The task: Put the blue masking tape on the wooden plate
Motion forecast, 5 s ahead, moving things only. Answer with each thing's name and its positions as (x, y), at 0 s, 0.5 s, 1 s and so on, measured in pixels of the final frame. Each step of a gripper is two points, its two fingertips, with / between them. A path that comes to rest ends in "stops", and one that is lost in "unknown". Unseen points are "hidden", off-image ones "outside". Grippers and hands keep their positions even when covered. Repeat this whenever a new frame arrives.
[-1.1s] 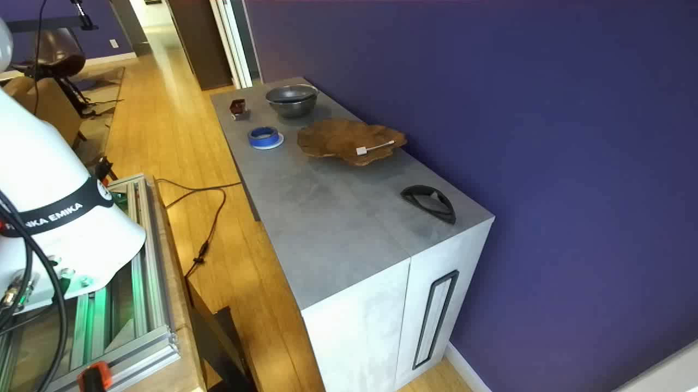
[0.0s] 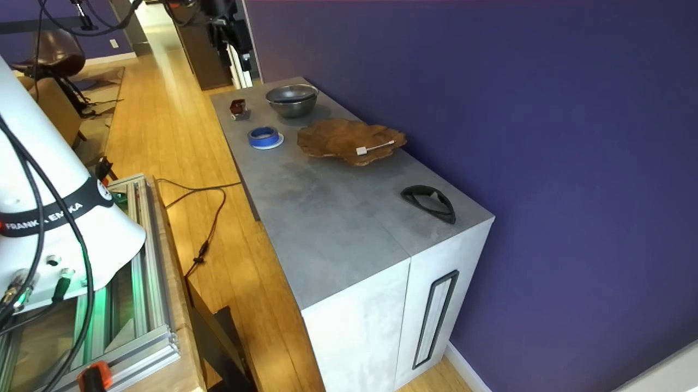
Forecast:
blue masking tape roll: (263, 136) (263, 136) (263, 136) (263, 136) (263, 136) (262, 135) (269, 124) (292, 114) (335, 119) (338, 132) (336, 142)
gripper: (247, 70)/(230, 67) (260, 111)/(242, 104) (262, 117)/(246, 108) (267, 140)/(256, 126) (270, 147)/(264, 138) (265, 141)/(264, 139) (276, 125)/(274, 123) (295, 119)/(294, 117) (342, 124)/(343, 122) (331, 133)/(333, 130) (329, 129)/(333, 117)

